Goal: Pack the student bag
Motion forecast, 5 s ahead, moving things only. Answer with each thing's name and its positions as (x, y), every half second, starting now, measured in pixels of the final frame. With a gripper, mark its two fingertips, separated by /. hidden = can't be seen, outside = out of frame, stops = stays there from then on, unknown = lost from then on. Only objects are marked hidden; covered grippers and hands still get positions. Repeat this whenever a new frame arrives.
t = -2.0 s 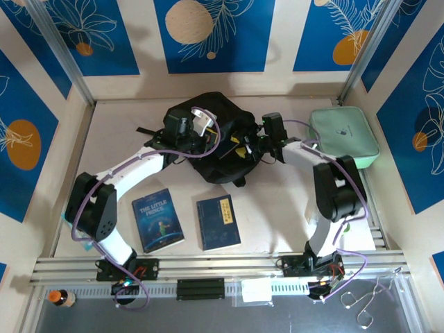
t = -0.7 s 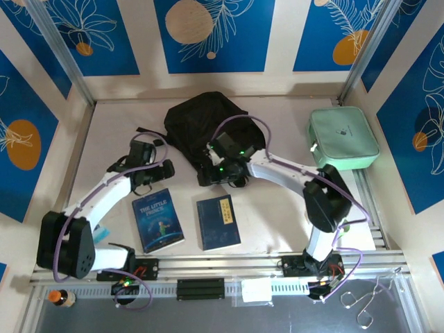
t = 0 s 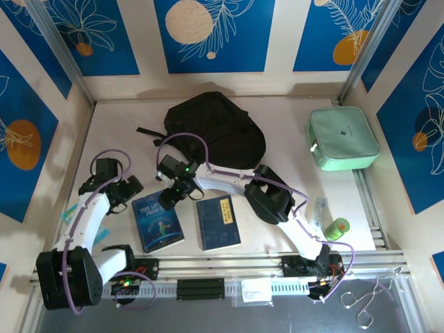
blue Little Prince book: (158, 221) (162, 209) (166, 197) (166, 197) (166, 197) (172, 192) (174, 190) (167, 177) (165, 127) (206, 111) (220, 111)
robot's left gripper: (114, 205)/(135, 189) (119, 206)/(139, 191) (136, 206)/(149, 194) (146, 202)/(152, 195) (148, 203)/(155, 196) (154, 196)/(160, 189) (161, 190)/(165, 185) (160, 179)/(161, 178) (151, 127)/(152, 126) (196, 112)/(197, 111) (218, 113)/(219, 111)
robot's right gripper: (168, 203)/(181, 191) (170, 191)/(183, 179) (178, 181)/(191, 175) (182, 184)/(187, 182) (184, 185)/(187, 184) (188, 183)/(190, 182) (189, 183)/(191, 182) (187, 180)/(191, 179) (207, 130)/(217, 134) (237, 123)/(244, 137) (241, 120)/(244, 136)

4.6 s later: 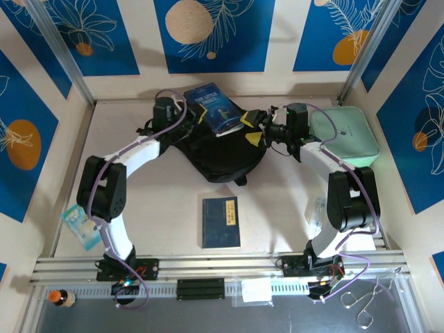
blue Little Prince book: (216, 110) (221, 111) (226, 112) (232, 115) (240, 119) (257, 123) (273, 126) (287, 129) stops
robot's left gripper: (204, 111)/(205, 110) (218, 112)/(219, 111) (218, 112)/(218, 111) (219, 117)/(219, 115) (217, 134)/(224, 125) (220, 149)/(238, 153) (242, 151)/(252, 156) (248, 159)/(255, 163) (247, 161)/(253, 164) (245, 160)/(251, 164) (243, 164)/(249, 169)
robot's right gripper: (241, 120)/(246, 135) (241, 118)/(243, 135) (234, 120)/(235, 134) (239, 120)/(239, 124) (253, 122)/(254, 124) (276, 126)/(277, 127) (289, 133)/(290, 134) (292, 136)/(293, 137) stops

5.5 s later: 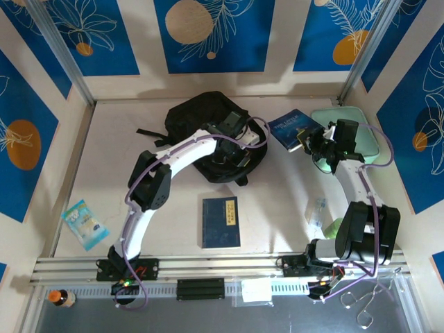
blue Little Prince book: (296, 130) (278, 137) (261, 143) (245, 142) (232, 137) (229, 138) (229, 140) (223, 137) hidden hidden hidden
robot's left gripper: (245, 162)/(245, 162) (237, 135)/(237, 135) (240, 126)/(240, 126) (239, 126)/(239, 126) (239, 126)/(239, 126) (239, 126)/(239, 126) (239, 126)/(239, 126) (240, 127)/(240, 127) (239, 129)/(240, 129) (220, 146)/(235, 150) (193, 189)/(215, 196)
robot's right gripper: (299, 137)/(300, 138) (300, 138)/(301, 139) (271, 149)/(272, 151) (253, 145)/(253, 147) (237, 139)/(238, 141) (238, 145)/(241, 150) (241, 148)/(246, 154) (238, 144)/(240, 146) (247, 141)/(253, 150) (270, 136)/(281, 148) (261, 128)/(276, 140)

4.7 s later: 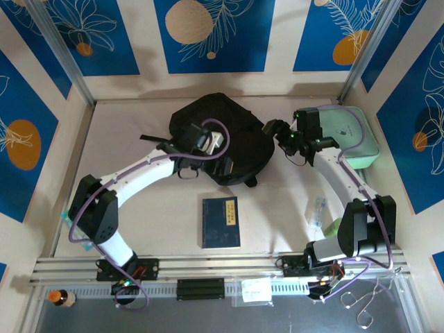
navy notebook with yellow label: (221, 223) (221, 223) (219, 221) (206, 212) (182, 203) (182, 203) (182, 203) (182, 201) (182, 197) (186, 190) (183, 183)
robot's left gripper: (211, 163)/(229, 168) (189, 193)/(211, 200) (186, 197)/(206, 205) (171, 190)/(190, 195) (143, 187)/(162, 186) (150, 195)/(164, 190) (156, 197)/(167, 192) (160, 201)/(168, 196) (164, 202)/(170, 197) (171, 186)/(176, 181) (172, 181)/(172, 181)
robot's right gripper: (266, 130)/(279, 142) (261, 129)/(276, 140) (263, 128)/(278, 140) (262, 129)/(277, 140) (240, 138)/(254, 145) (194, 178)/(205, 176) (194, 187)/(198, 186) (190, 180)/(191, 180) (190, 178)/(192, 178) (193, 175)/(194, 175) (193, 177)/(196, 177)

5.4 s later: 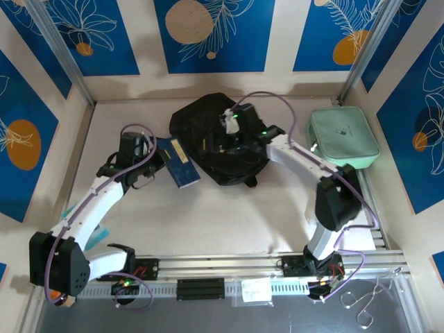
navy notebook with yellow label: (176, 162) (205, 124) (216, 114) (226, 103) (231, 106) (248, 106) (273, 119) (285, 126) (287, 130) (294, 136) (288, 142)
robot's left gripper: (166, 158)/(166, 157) (195, 122)/(195, 122) (209, 108)/(209, 107) (213, 106)/(213, 105) (212, 107)/(213, 105) (197, 132)/(216, 124) (234, 149)/(253, 156) (254, 156)/(265, 162) (254, 158)/(261, 162) (255, 158)/(259, 160) (251, 153)/(251, 153)
robot's right gripper: (206, 147)/(217, 149) (234, 139)/(244, 149) (239, 122)/(242, 138) (239, 112)/(238, 124) (240, 114)/(240, 115) (262, 116)/(262, 116) (288, 131)/(288, 132) (296, 135)/(296, 136) (296, 136)/(297, 137) (303, 145)/(304, 145) (309, 141)/(310, 142)

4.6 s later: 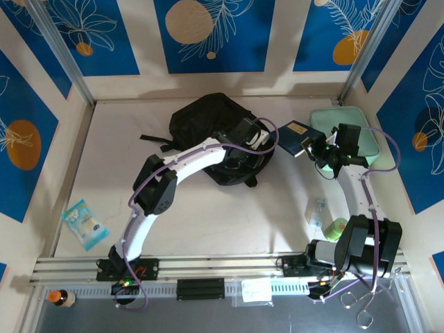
navy notebook with yellow label: (295, 137) (287, 144) (279, 150) (270, 150) (261, 138) (259, 136) (259, 146) (255, 146) (243, 144) (230, 141) (228, 140)
robot's left gripper: (257, 159)/(258, 160) (246, 148)/(246, 148) (230, 135)/(230, 135) (234, 130)/(234, 130) (224, 133)/(236, 137) (216, 139)/(228, 144) (225, 133)/(225, 133) (227, 119)/(227, 119) (231, 121)/(231, 121) stops
robot's right gripper: (305, 145)/(305, 146) (310, 140)/(310, 141) (293, 148)/(294, 148) (279, 157)/(279, 157) (269, 139)/(270, 140) (270, 139)/(270, 140) (273, 149)/(274, 150) (269, 151)/(269, 152) (255, 149)/(256, 150) (240, 142)/(240, 143) (239, 143)/(244, 151)

